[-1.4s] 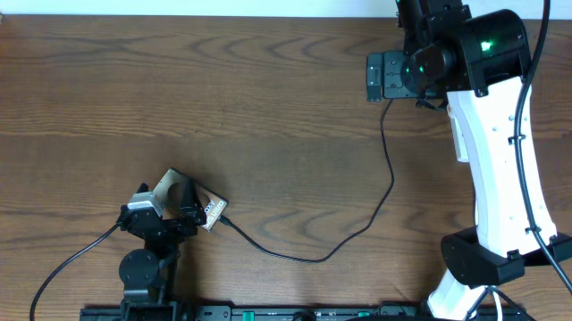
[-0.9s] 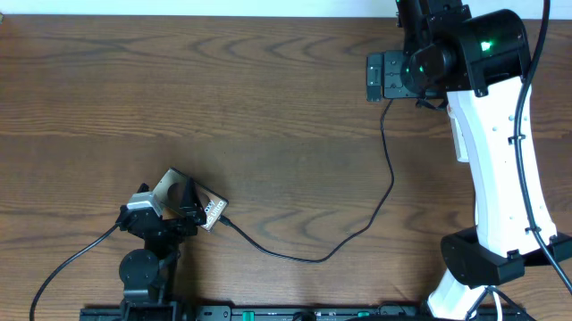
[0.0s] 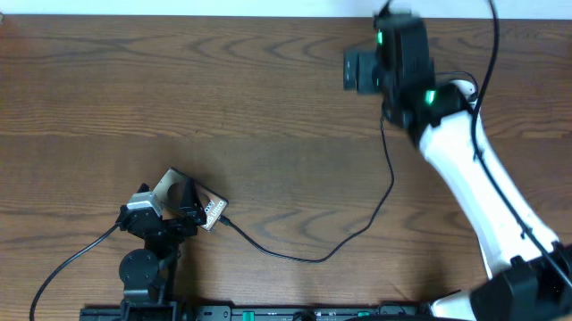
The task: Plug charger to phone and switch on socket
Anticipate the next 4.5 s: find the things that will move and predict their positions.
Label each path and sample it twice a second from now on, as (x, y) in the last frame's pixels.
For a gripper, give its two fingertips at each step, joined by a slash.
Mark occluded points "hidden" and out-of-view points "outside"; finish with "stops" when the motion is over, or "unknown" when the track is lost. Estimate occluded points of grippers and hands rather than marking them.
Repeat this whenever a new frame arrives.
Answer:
robot's right gripper: (351, 59)/(400, 57) (367, 118)/(415, 112) (397, 161)/(446, 158) (396, 182)/(443, 177) (411, 182)/(460, 181) stops

